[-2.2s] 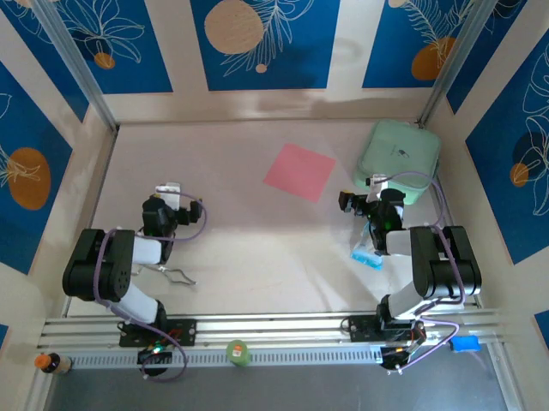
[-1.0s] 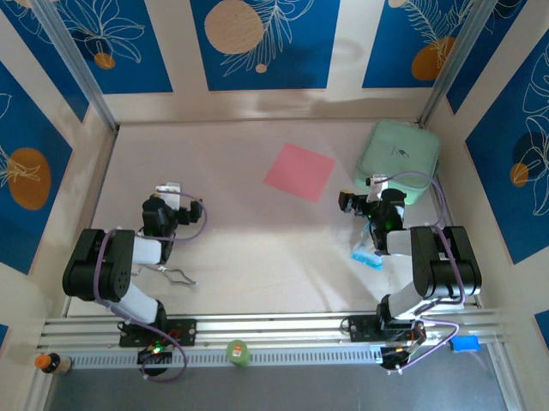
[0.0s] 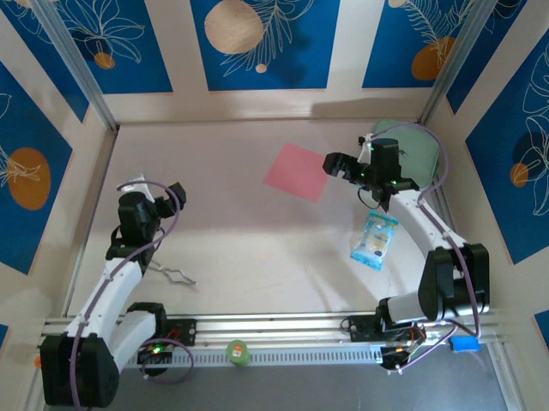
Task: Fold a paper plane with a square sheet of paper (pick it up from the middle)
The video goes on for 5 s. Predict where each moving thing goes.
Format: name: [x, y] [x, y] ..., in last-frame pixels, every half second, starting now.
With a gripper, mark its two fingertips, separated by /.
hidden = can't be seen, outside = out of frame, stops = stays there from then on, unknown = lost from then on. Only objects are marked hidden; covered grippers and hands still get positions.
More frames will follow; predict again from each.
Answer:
pink square paper sheet: [299, 172] [299, 172] [299, 172] [297, 178] [285, 204] [277, 219] [275, 222] [270, 231] stops
robot's left gripper: [146, 197]/[174, 186] [186, 204]/[207, 193] [204, 212]/[225, 203] [198, 210]/[220, 203] [193, 207]/[216, 200] [193, 209]/[216, 202] [197, 211]/[220, 204] [211, 226]/[232, 219] [240, 231]/[261, 229] [251, 234]/[279, 238] [254, 231]/[281, 236]
robot's right gripper: [328, 162]/[353, 169] [300, 174]/[324, 183] [288, 169]/[310, 181] [284, 176]/[306, 188] [272, 215]/[295, 220] [268, 209]/[291, 216] [267, 215]/[289, 222] [262, 231]/[281, 235] [302, 206]/[322, 219] [306, 208]/[327, 219] [310, 207]/[331, 219]

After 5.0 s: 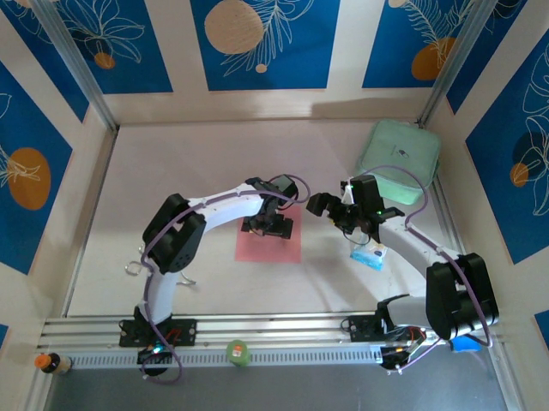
pink square paper sheet: [269, 233] [269, 233] [269, 233] [269, 233] [269, 233] [269, 233] [269, 234] [269, 234] [275, 228] [282, 221] [285, 221]
robot's left gripper: [254, 231]/[282, 236] [254, 230]/[282, 234] [252, 232]/[280, 233] [253, 231]/[281, 232] [253, 232]/[280, 233] [254, 232]/[280, 233] [254, 232]/[280, 233] [258, 232]/[275, 233] [266, 227]/[274, 227] [274, 221]/[280, 218] [278, 221]/[283, 217]
robot's right gripper: [310, 207]/[331, 219] [311, 208]/[332, 221] [311, 209]/[332, 222] [311, 209]/[332, 222] [311, 210]/[332, 224] [311, 210]/[332, 224] [311, 211]/[332, 224] [312, 210]/[334, 224] [324, 207]/[346, 223] [325, 204]/[343, 219] [319, 204]/[336, 220]

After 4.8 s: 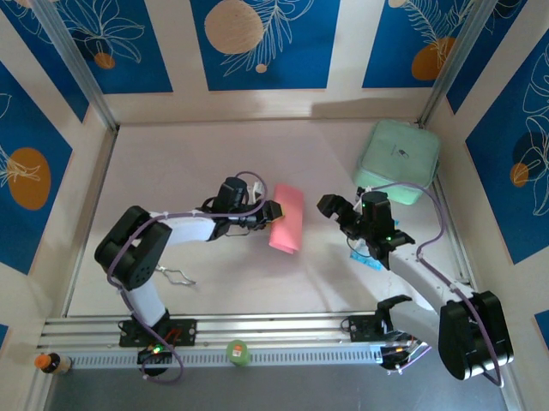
pink square paper sheet: [287, 218] [283, 225] [279, 228] [276, 230] stops
robot's left gripper: [279, 217]/[284, 214] [276, 225]/[281, 221] [269, 231]/[278, 225] [259, 232]/[272, 227] [257, 232]/[268, 228] stops
robot's right gripper: [321, 203]/[339, 218] [312, 205]/[327, 218] [303, 207]/[318, 220] [298, 209]/[313, 221] stops

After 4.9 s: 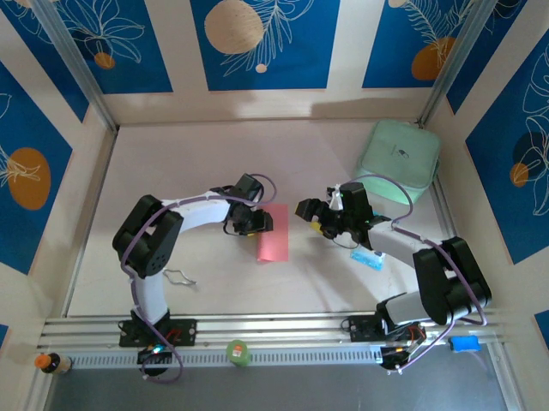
robot's left gripper: [255, 233]/[268, 231] [255, 233]/[268, 231] [255, 233]/[268, 231] [255, 233]/[268, 231] [255, 233]/[268, 231] [255, 233]/[268, 231] [254, 231]/[269, 228] [266, 214]/[267, 214] [277, 220]/[277, 220] [269, 230]/[270, 230] [271, 222]/[271, 222]
robot's right gripper: [296, 212]/[311, 224] [296, 212]/[311, 224] [296, 213]/[311, 224] [290, 225]/[295, 228] [281, 227]/[281, 228] [280, 231]/[280, 231] [285, 229]/[285, 229] stops

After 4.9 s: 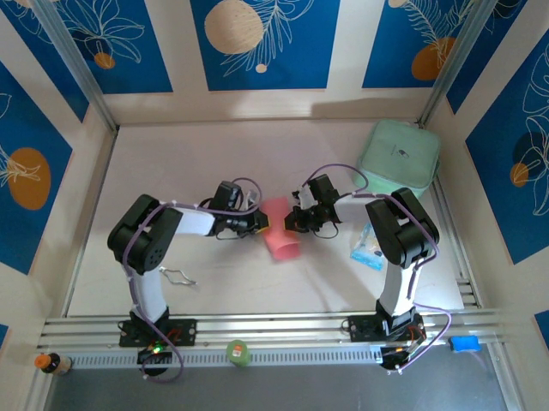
robot's left gripper: [269, 226]/[270, 225] [268, 223]/[268, 223] [269, 216]/[269, 216] [267, 217]/[267, 217] [263, 210]/[263, 210] [262, 206]/[262, 206] [259, 202]/[260, 202] [254, 197]/[255, 196] [273, 219]/[274, 219] [273, 230]/[274, 230] [264, 239]/[265, 239]

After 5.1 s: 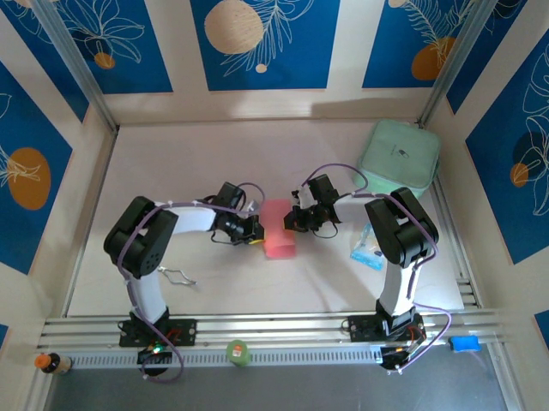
robot's left gripper: [264, 239]/[264, 239] [271, 236]/[271, 236] [264, 249]/[265, 249] [272, 242]/[272, 241] [270, 254]/[270, 254] [260, 261]/[261, 261] [269, 236]/[270, 236] [267, 243]/[268, 243] [266, 241]/[266, 241] [274, 246]/[274, 245] [269, 258]/[269, 258]

